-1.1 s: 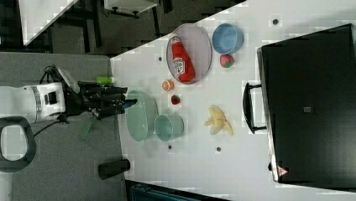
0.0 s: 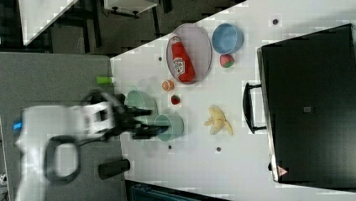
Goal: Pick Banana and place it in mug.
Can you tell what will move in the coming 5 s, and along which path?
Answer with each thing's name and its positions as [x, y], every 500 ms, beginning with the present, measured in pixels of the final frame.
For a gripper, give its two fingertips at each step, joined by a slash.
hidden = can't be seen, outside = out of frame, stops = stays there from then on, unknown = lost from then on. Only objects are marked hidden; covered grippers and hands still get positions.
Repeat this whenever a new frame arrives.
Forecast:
peeled yellow banana: [219, 120] [219, 120] [218, 121] [218, 121] [217, 121] [206, 120] [173, 120] [160, 123] [146, 127] [134, 130] [151, 128]
robot gripper: [168, 128]/[152, 112] [192, 122]/[182, 114] [212, 118]/[206, 116] [217, 119]/[211, 117] [222, 120]/[216, 118] [215, 120]/[210, 118] [184, 119]/[179, 117] [170, 123]/[165, 121] [156, 127]/[152, 125] [143, 130]/[139, 129] [160, 129]/[156, 128]

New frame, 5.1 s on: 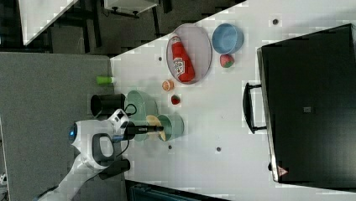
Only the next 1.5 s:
peeled yellow banana: [155, 127] [159, 127] [163, 128] [167, 128]
robot gripper: [164, 129]/[160, 128] [155, 129]/[146, 124] [146, 130]/[133, 121] [138, 130]/[120, 118]

